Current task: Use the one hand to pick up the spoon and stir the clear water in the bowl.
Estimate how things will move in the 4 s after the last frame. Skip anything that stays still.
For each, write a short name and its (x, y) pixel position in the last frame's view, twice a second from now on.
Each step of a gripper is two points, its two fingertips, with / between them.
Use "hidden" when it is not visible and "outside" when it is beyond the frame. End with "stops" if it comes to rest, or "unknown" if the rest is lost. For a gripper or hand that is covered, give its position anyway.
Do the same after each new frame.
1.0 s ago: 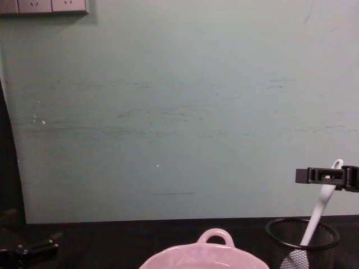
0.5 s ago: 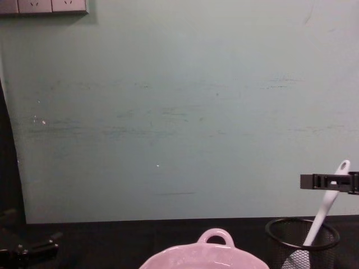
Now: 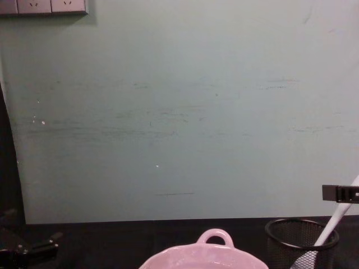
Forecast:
white plastic spoon: (329, 230) (325, 229) (314, 225) (320, 226) (331, 228) (334, 229) stops
robot's right gripper: (326, 193)/outside (302, 173)/(335, 170) (281, 168)/(312, 166) (291, 164)/(322, 163) (319, 169)/(351, 167) (332, 184)/outside (346, 218)/outside outside outside

